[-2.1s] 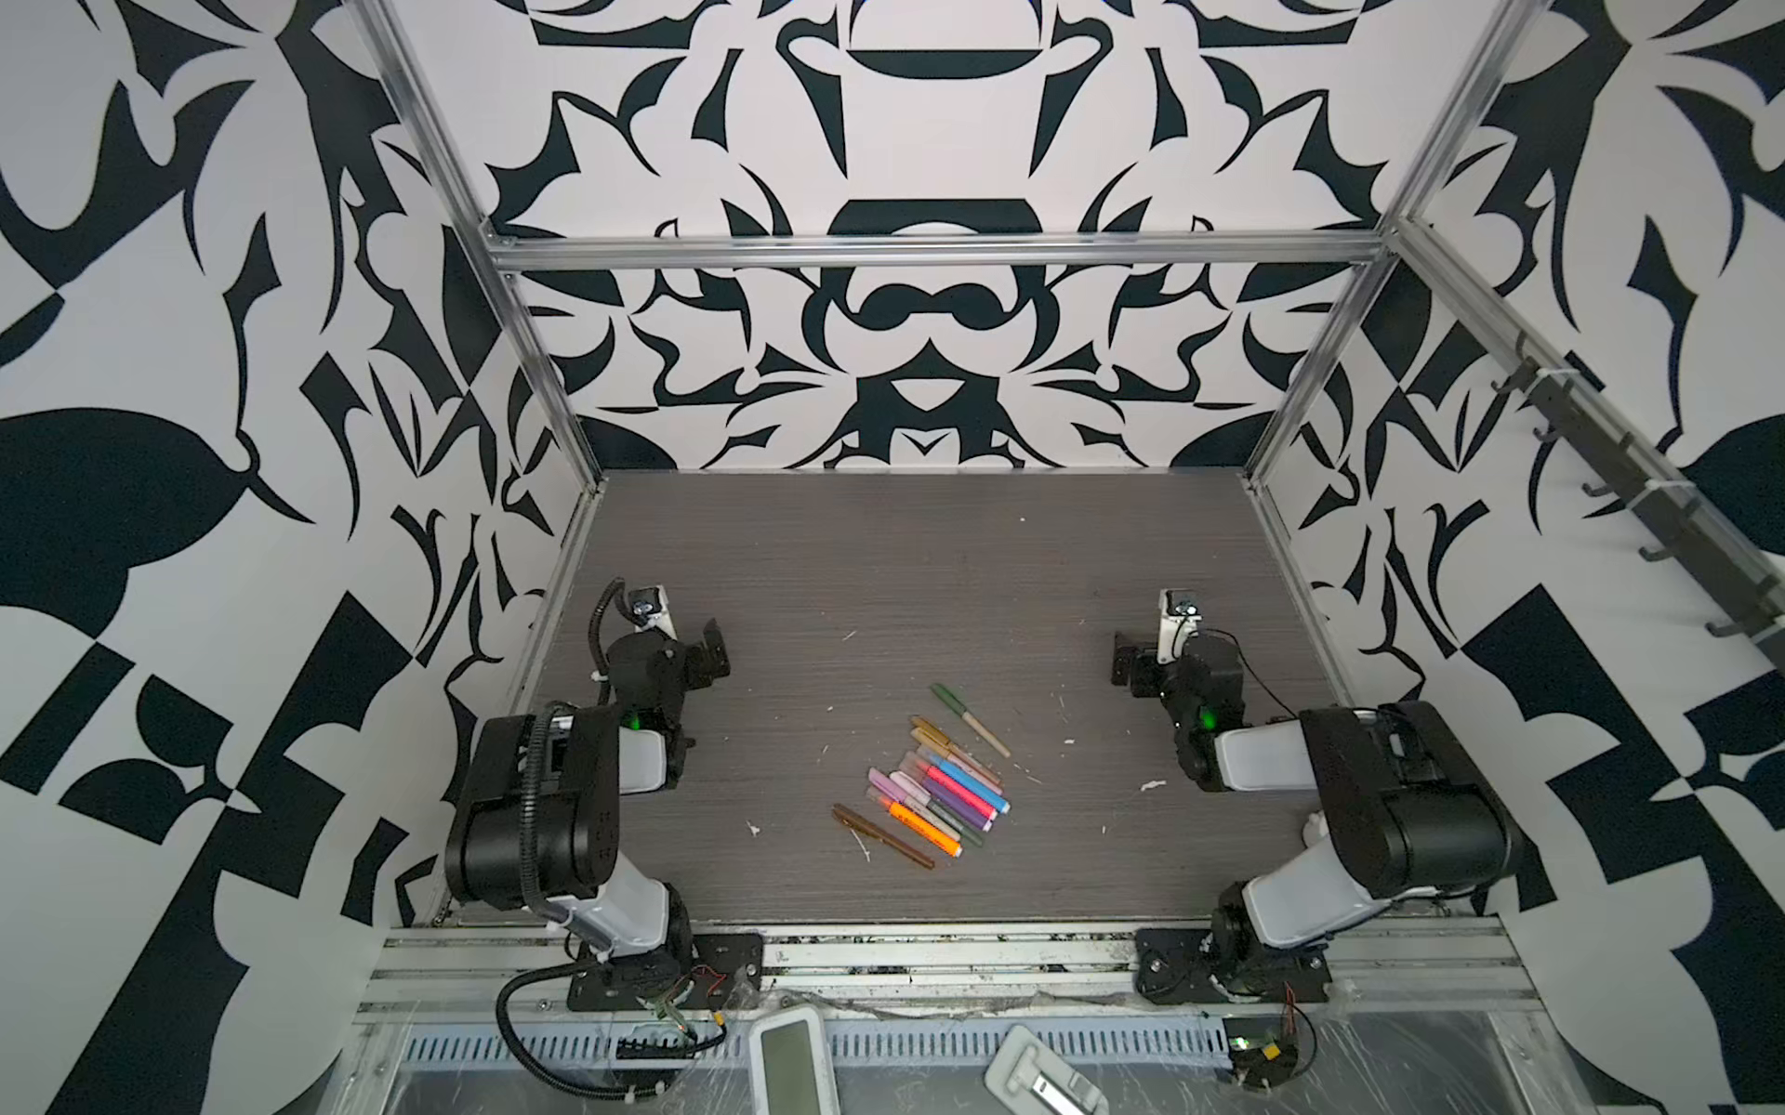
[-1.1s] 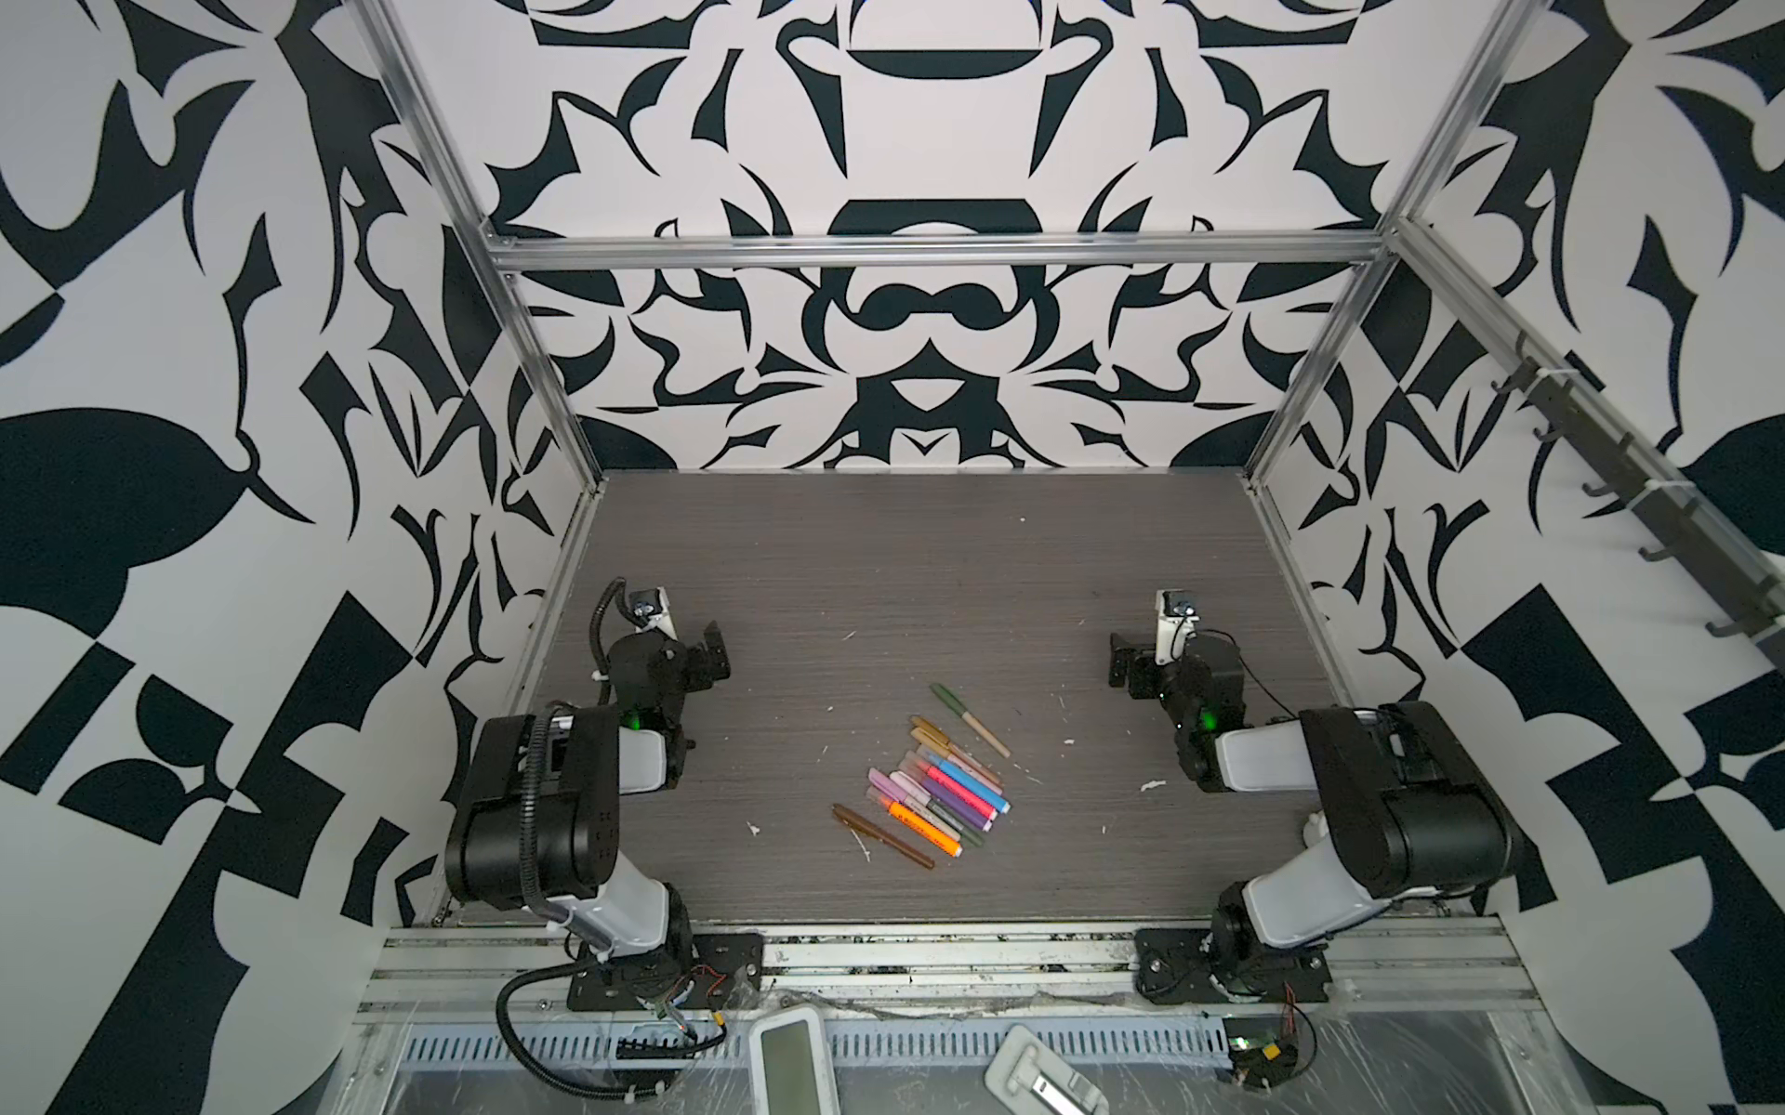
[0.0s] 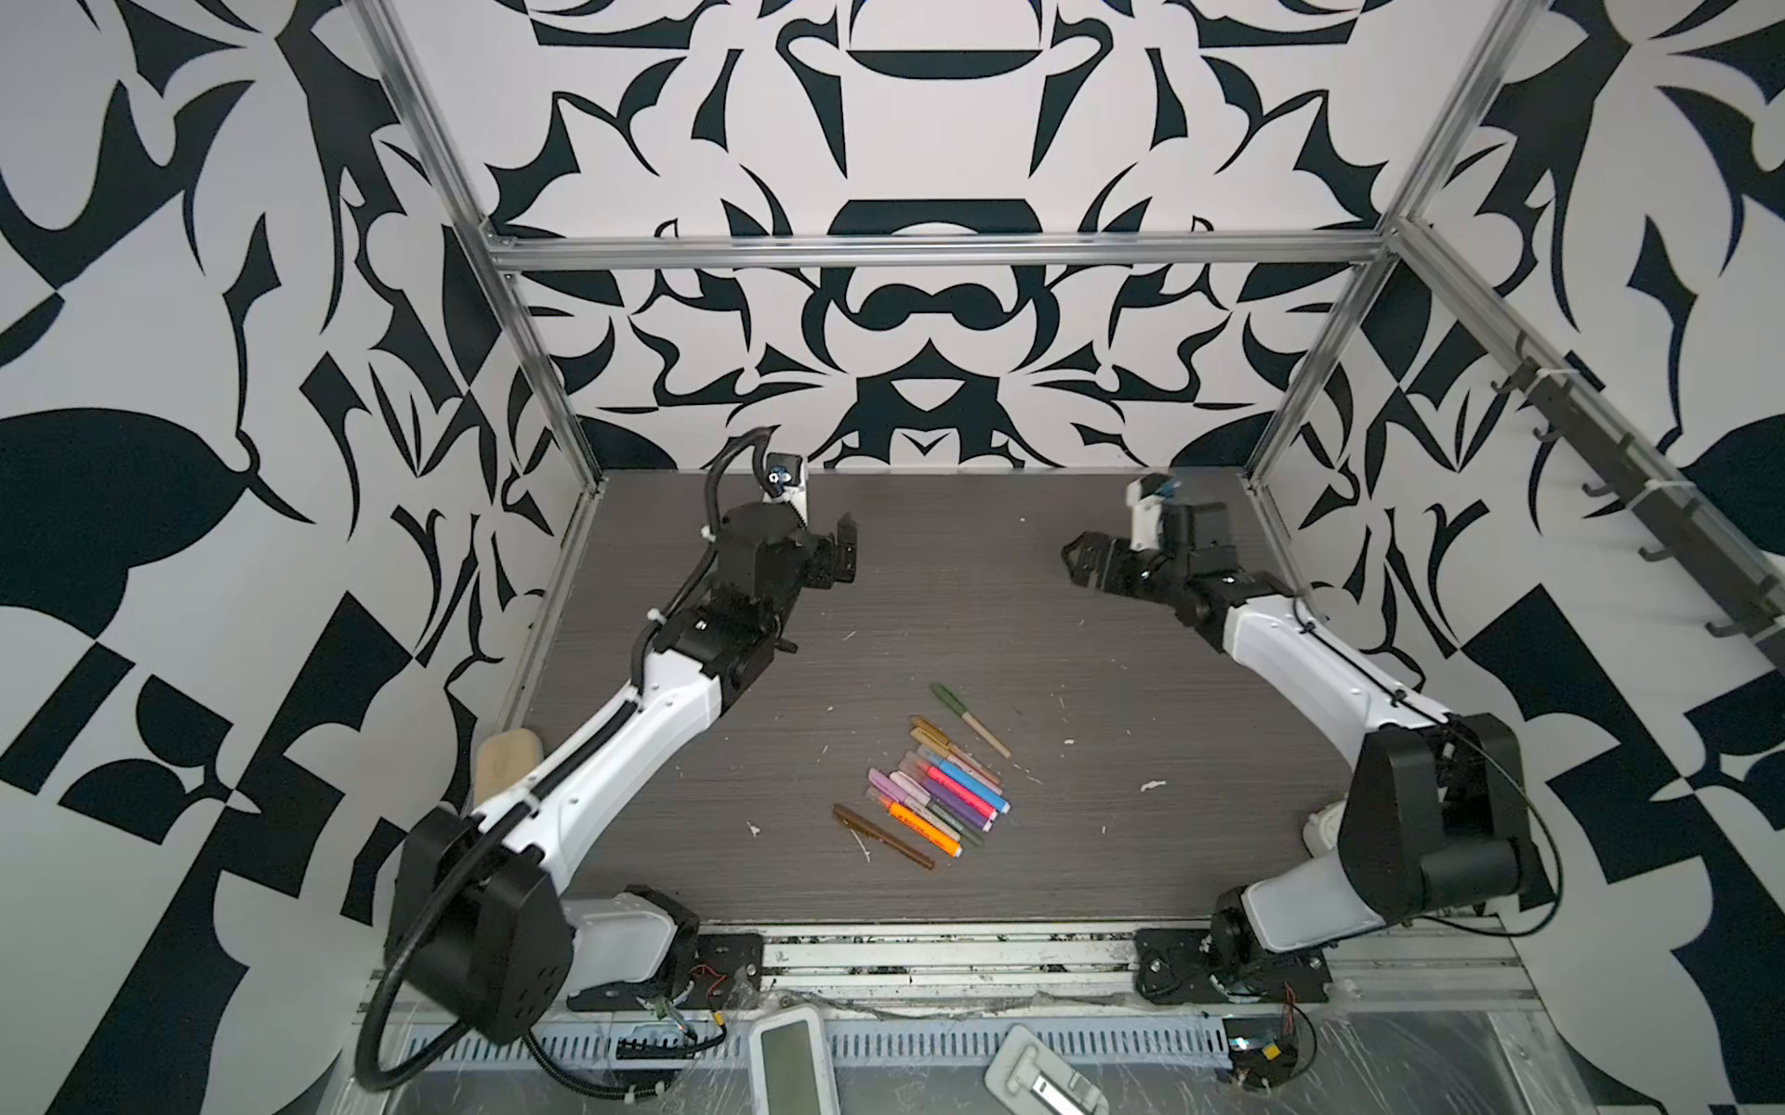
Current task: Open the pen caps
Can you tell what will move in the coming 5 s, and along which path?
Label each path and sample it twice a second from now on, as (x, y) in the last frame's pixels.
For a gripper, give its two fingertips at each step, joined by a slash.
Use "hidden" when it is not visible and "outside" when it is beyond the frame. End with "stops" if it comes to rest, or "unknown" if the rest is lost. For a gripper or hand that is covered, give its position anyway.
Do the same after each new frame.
green pen cap: (948, 700) (948, 700) (948, 700) hidden hidden hidden (987, 678) stops
robot's left gripper: (768, 507)/(845, 515) (805, 533)/(875, 538) (793, 538)/(855, 525) (769, 539)/(821, 510) (776, 543)/(826, 513) (812, 563)/(868, 542) (896, 697)/(946, 682) (943, 691)/(982, 676) (973, 679)/(992, 671) (998, 683)/(1004, 681) (1003, 686)/(1010, 684)
robot's right gripper: (1064, 548)/(1123, 560) (997, 746)/(1029, 733) (1000, 745)/(1030, 734) (995, 746)/(1015, 738) stops

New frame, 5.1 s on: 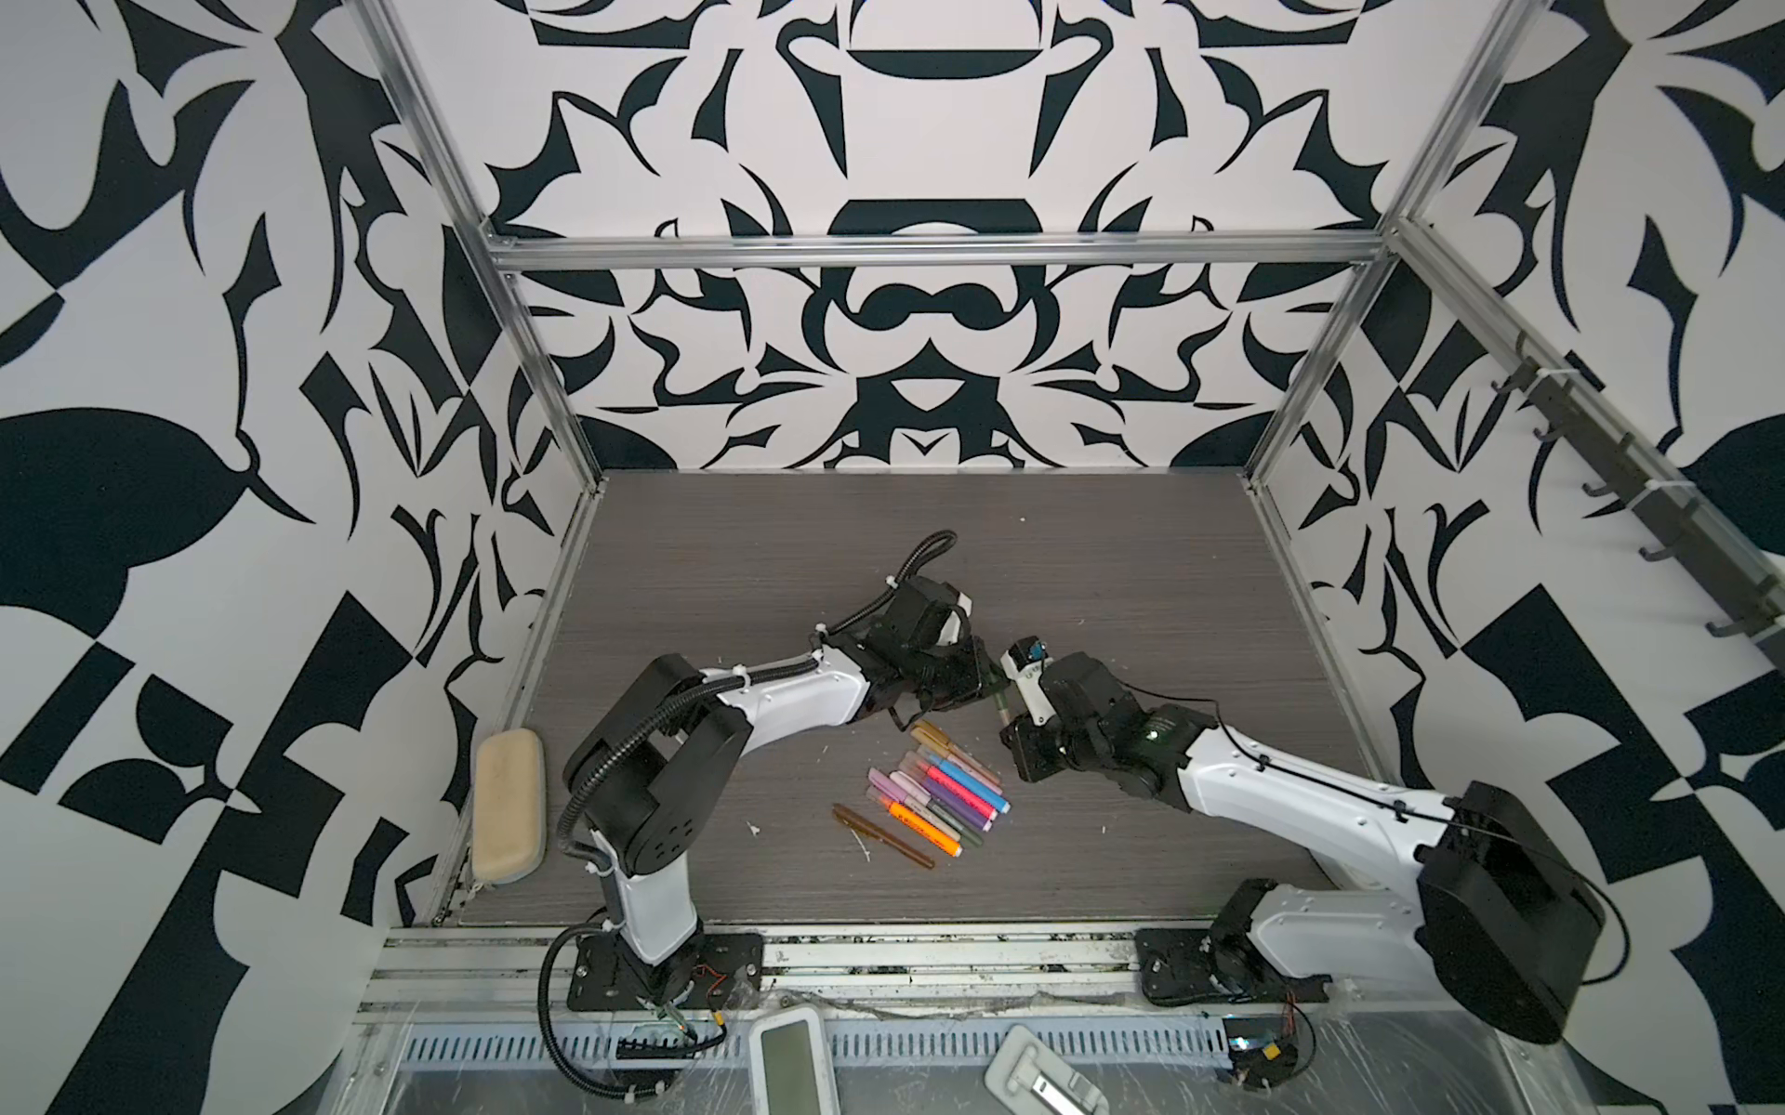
green pen cap: (990, 677) (990, 623) (962, 575) hidden hidden (865, 610) stops
beige pen body: (1004, 711) (999, 659) (993, 670) (994, 715) (996, 725) (996, 725) (996, 725) (996, 725) (998, 725) (1010, 680) hidden
robot's left gripper: (999, 681)/(1006, 679) (994, 594)/(1001, 592) (978, 606)/(984, 602) (850, 473)/(856, 469) (851, 556)/(857, 554) (862, 604)/(869, 603) (870, 612)/(877, 611) (869, 619)/(882, 617) (868, 620)/(887, 617) (850, 615)/(875, 611) (785, 704)/(816, 702)
robot's right gripper: (1004, 737)/(1009, 735) (996, 656)/(1001, 655) (987, 666)/(992, 665) (999, 743)/(1004, 741) (1000, 745)/(1005, 743) (1000, 746)/(1005, 744) (1001, 748)/(1005, 746) (1001, 747)/(1006, 745) (1003, 747)/(1007, 745) (1012, 705)/(1017, 704) (987, 641)/(992, 640)

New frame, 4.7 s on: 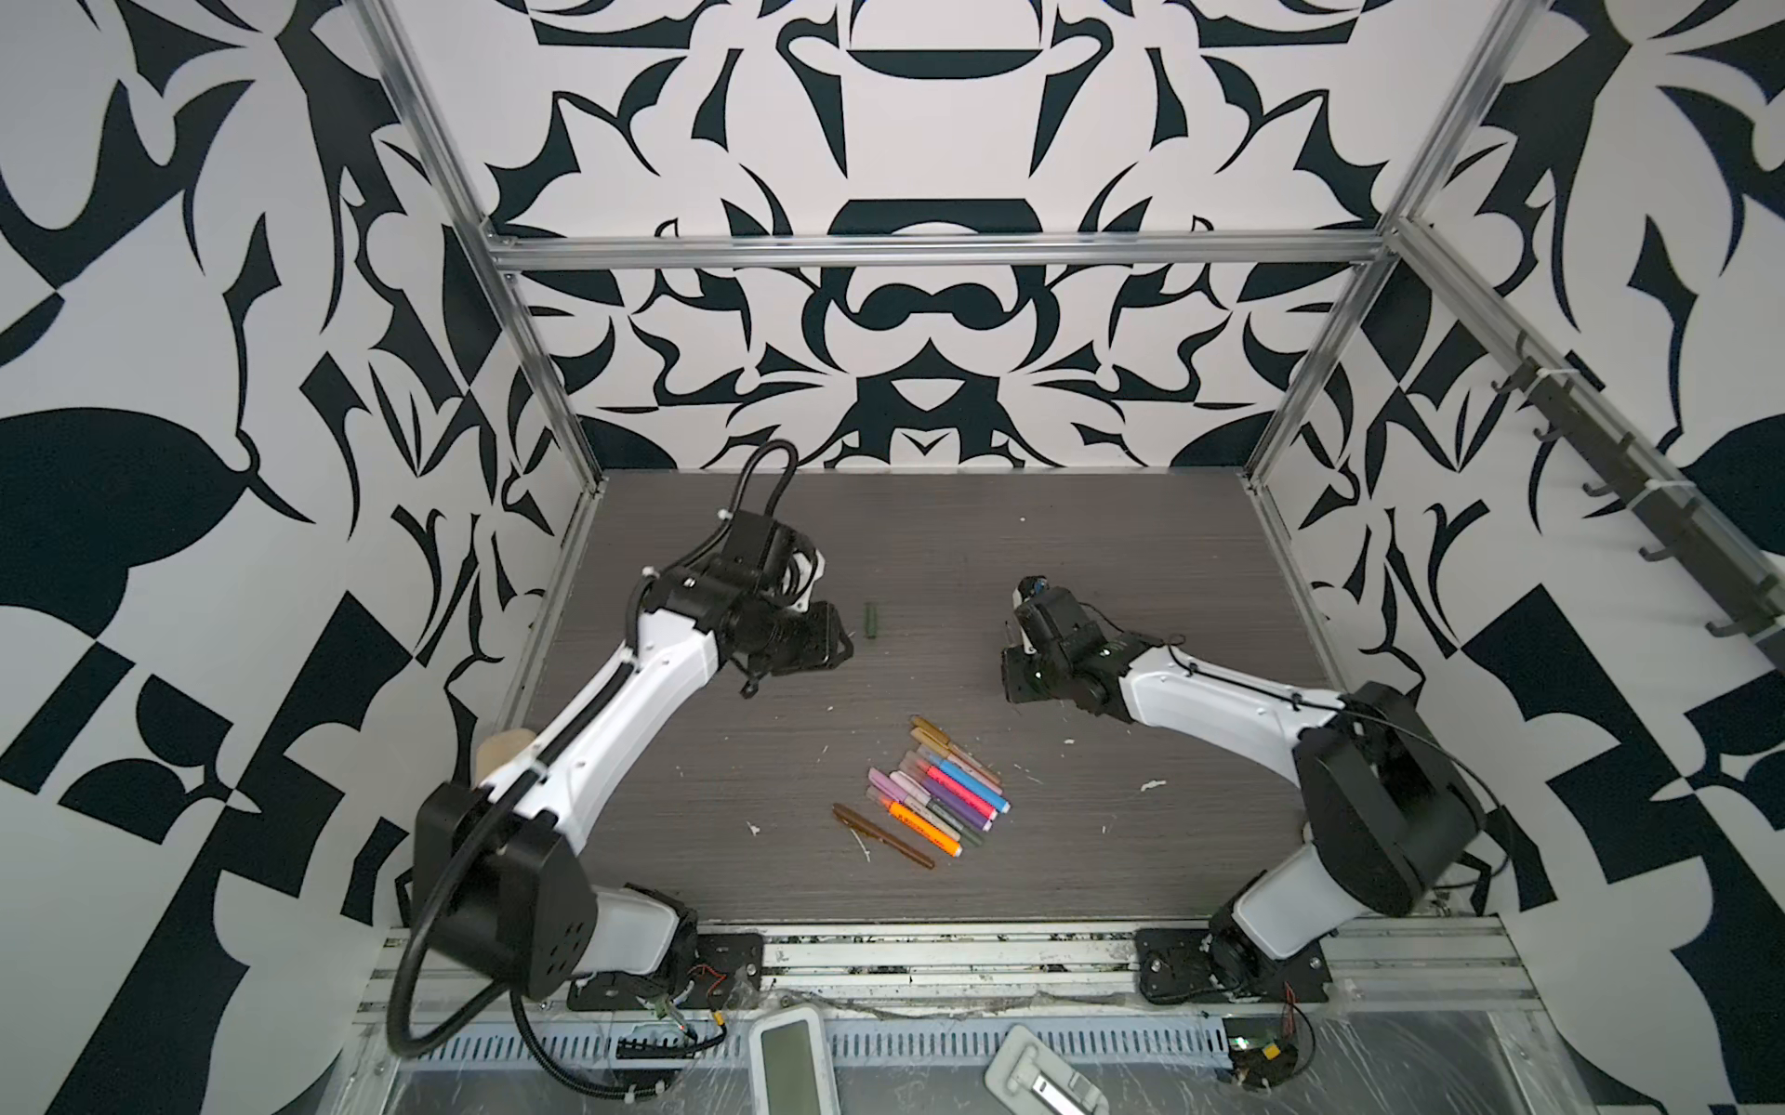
beige pen body: (1015, 649) hidden (971, 624) stops
robot's left gripper: (826, 652)/(852, 648) (769, 700)/(802, 699) (758, 705)/(792, 705) (757, 704)/(791, 704) (757, 704)/(791, 704) (757, 704)/(791, 704) (757, 704)/(791, 704) (750, 703)/(785, 702) (750, 702)/(785, 700) (760, 703)/(795, 701) (765, 690)/(800, 687)
robot's right gripper: (1012, 672)/(1017, 672) (984, 640)/(989, 640) (972, 624)/(978, 623) (967, 624)/(988, 624) (963, 624)/(994, 623) (953, 627)/(995, 625) (957, 648)/(996, 642) (992, 713)/(1018, 705) (995, 792)/(1009, 787) (986, 773)/(1000, 768) (981, 800)/(995, 793)

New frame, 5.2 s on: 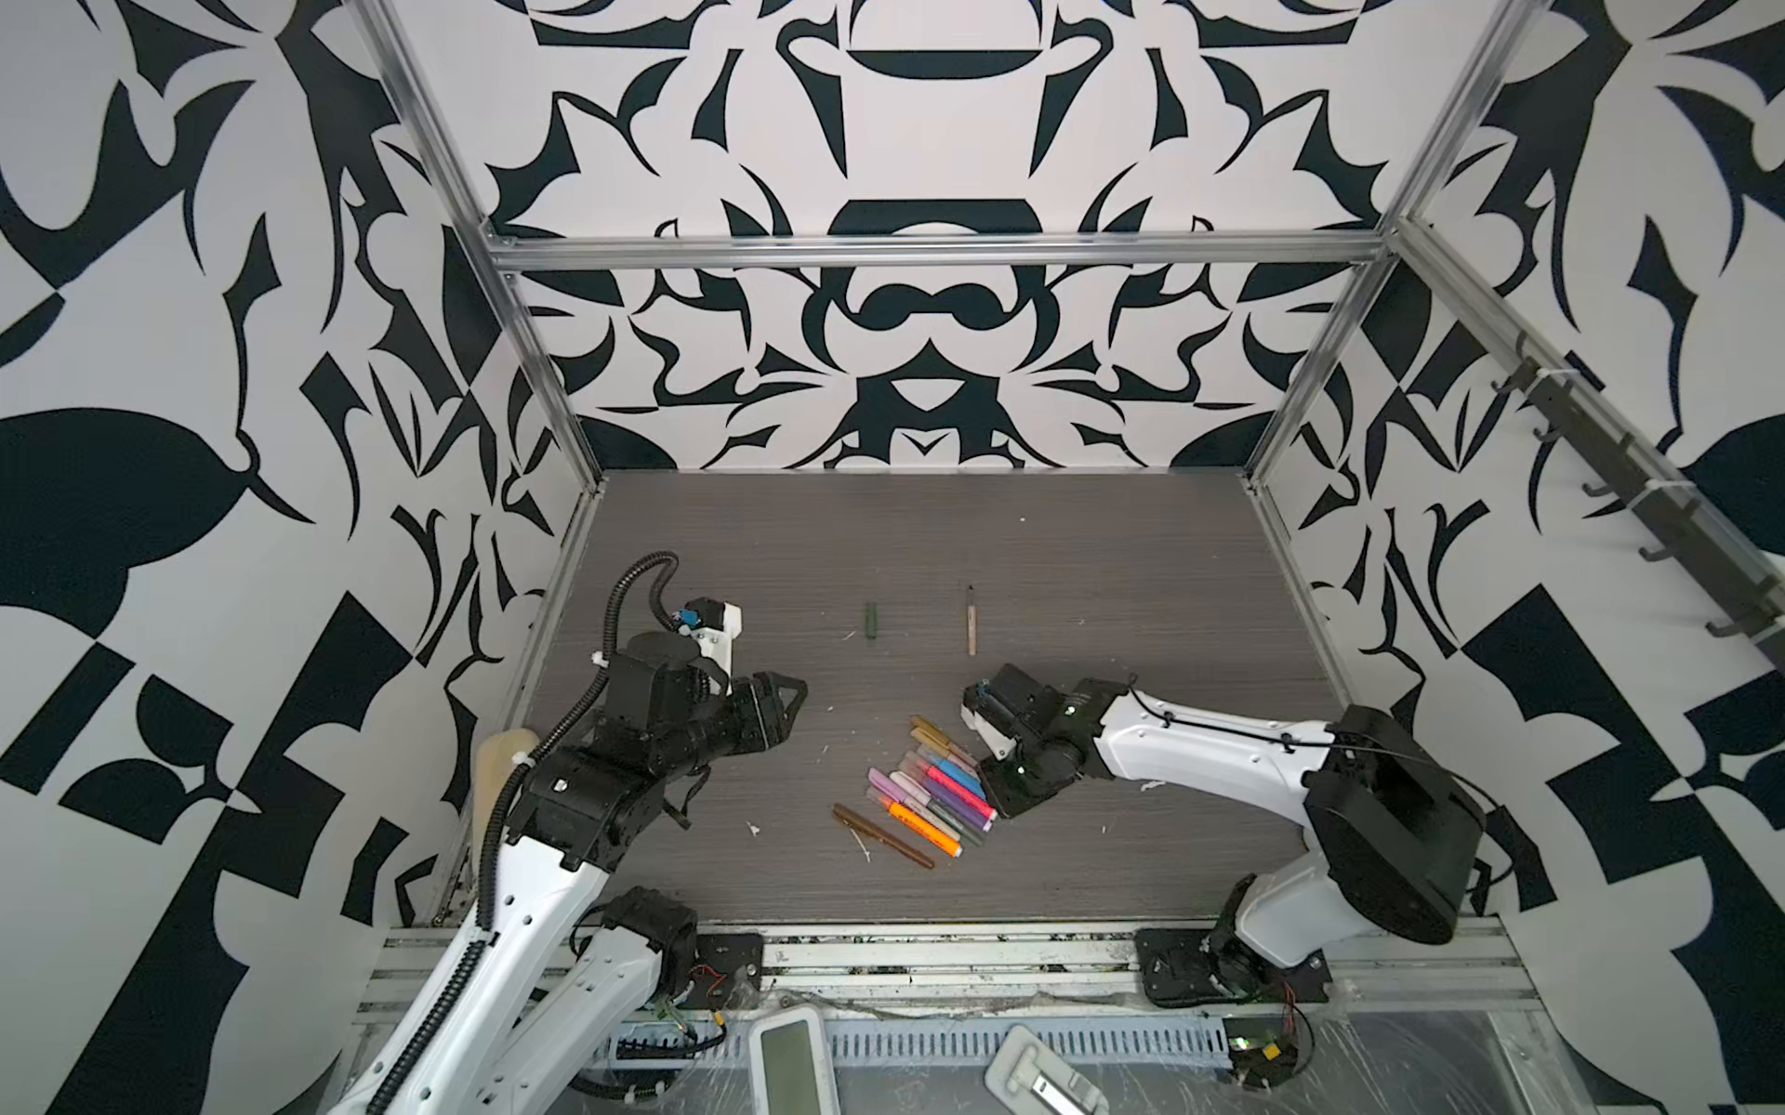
blue marker: (973, 783) (976, 764) (958, 743) (929, 728) (912, 723) (914, 718) (911, 701) (907, 681) (942, 702) (986, 732) (1024, 731)
translucent marker cap: (934, 755) (954, 733) (931, 708) (901, 691) (886, 689) (893, 682) (891, 662) (885, 640) (861, 613) (832, 585) (833, 627)
light brown pen cap: (932, 730) (968, 702) hidden hidden hidden hidden hidden hidden hidden (968, 702) (968, 702)
robot's left gripper: (773, 694)/(806, 688) (783, 695)/(814, 687) (806, 688)/(835, 676) (848, 688)/(871, 668) (868, 688)/(891, 667) (895, 669)/(900, 665) (911, 674)/(916, 669) (883, 617)/(889, 613) (888, 634)/(894, 628) (805, 527)/(811, 521) (857, 653)/(865, 651)
robot's right gripper: (989, 801)/(1003, 795) (993, 807)/(1005, 801) (984, 793)/(993, 788) (953, 768)/(960, 763) (926, 753)/(934, 748) (925, 755)/(933, 750) (914, 735)/(919, 733) (892, 687)/(898, 685) (899, 702)/(905, 700) (954, 793)/(960, 791) (1047, 720)/(1055, 720)

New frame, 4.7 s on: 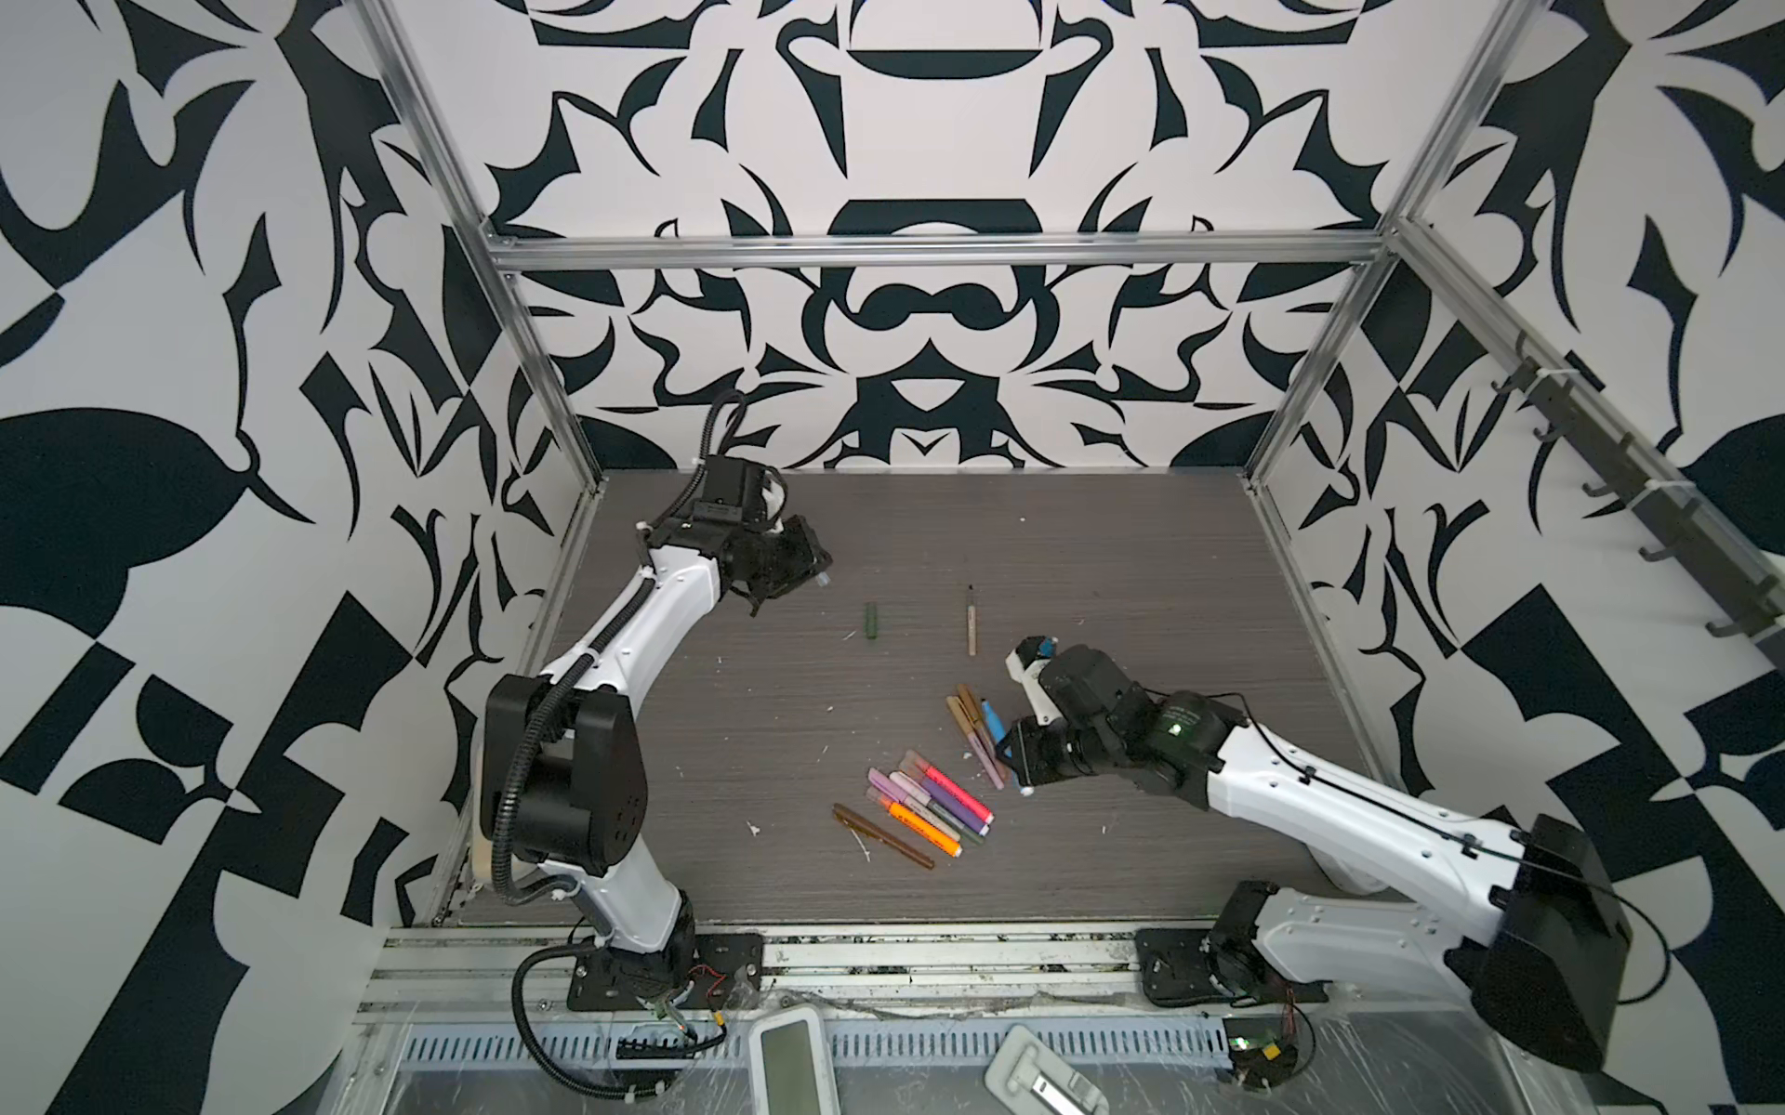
blue marker: (1004, 744) (1037, 722) (1031, 713) (1024, 711) (1024, 711) hidden hidden hidden (1024, 711) stops
translucent marker cap: (820, 574) (842, 662) (848, 695) (853, 698) stops
light brown pen body: (987, 741) (987, 741) (987, 741) (987, 741) (987, 741) (987, 741) (987, 741) hidden (971, 716) (957, 714) (940, 711)
light brown pen cap: (968, 702) (968, 702) (968, 702) (968, 702) (968, 702) (968, 702) (968, 702) (970, 702) (957, 682) (939, 675) (921, 672)
robot's left gripper: (823, 564)/(831, 559) (852, 680)/(860, 678) (852, 694)/(860, 692) (855, 689)/(863, 687) (852, 689)/(867, 685) (847, 688)/(867, 684) (846, 658)/(867, 654) (864, 662)/(883, 655) (891, 656)/(908, 641) (906, 657)/(923, 641) (921, 657)/(924, 655)
robot's right gripper: (997, 753)/(1005, 752) (1041, 727)/(1049, 727) (1018, 711)/(1045, 711) (1014, 710)/(1049, 710) (1016, 711)/(1054, 710) (993, 724)/(1017, 718) (988, 746)/(1005, 741) (989, 747)/(1002, 743) (982, 740)/(988, 738) (938, 724)/(943, 722) (930, 713)/(935, 712)

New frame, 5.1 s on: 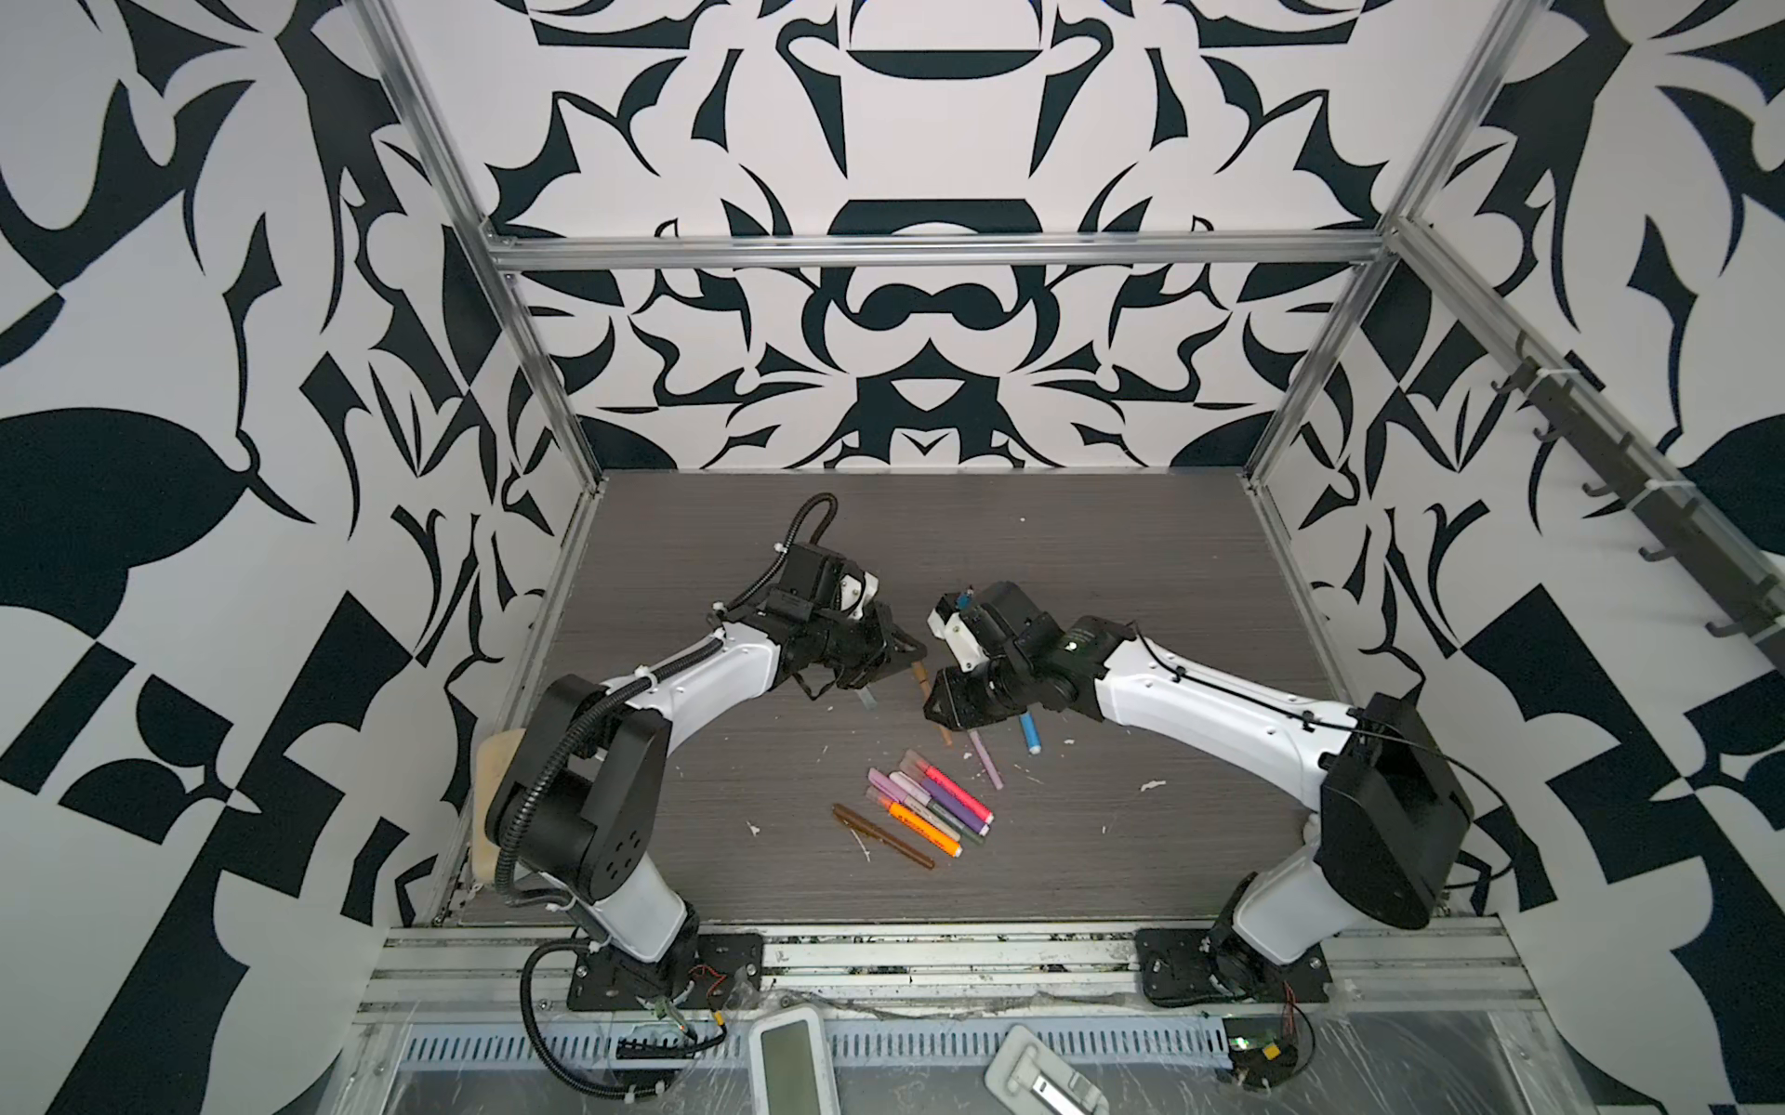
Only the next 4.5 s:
light brown pen body: (937, 711) (933, 711) (947, 726) (979, 671) (997, 638) (1003, 634) (1004, 633) (1002, 631) stops
light brown pen cap: (918, 672) (908, 639) (846, 544) (831, 568) (840, 600) (856, 616) stops
robot's left gripper: (922, 657)/(925, 655) (915, 650)/(919, 646) (842, 490)/(846, 487) (831, 569)/(836, 567) (847, 606)/(853, 604) (852, 615)/(864, 613) (849, 617)/(865, 614) (858, 587)/(874, 584) (872, 560)/(887, 557) (868, 561)/(884, 558)
robot's right gripper: (925, 713)/(940, 710) (924, 710)/(928, 709) (943, 765)/(947, 763) (983, 661)/(987, 661) (1002, 635)/(1005, 636) (998, 629)/(1002, 630) (999, 630)/(1002, 630) (1001, 627)/(1005, 628) (993, 620)/(996, 621) (988, 621)/(992, 622)

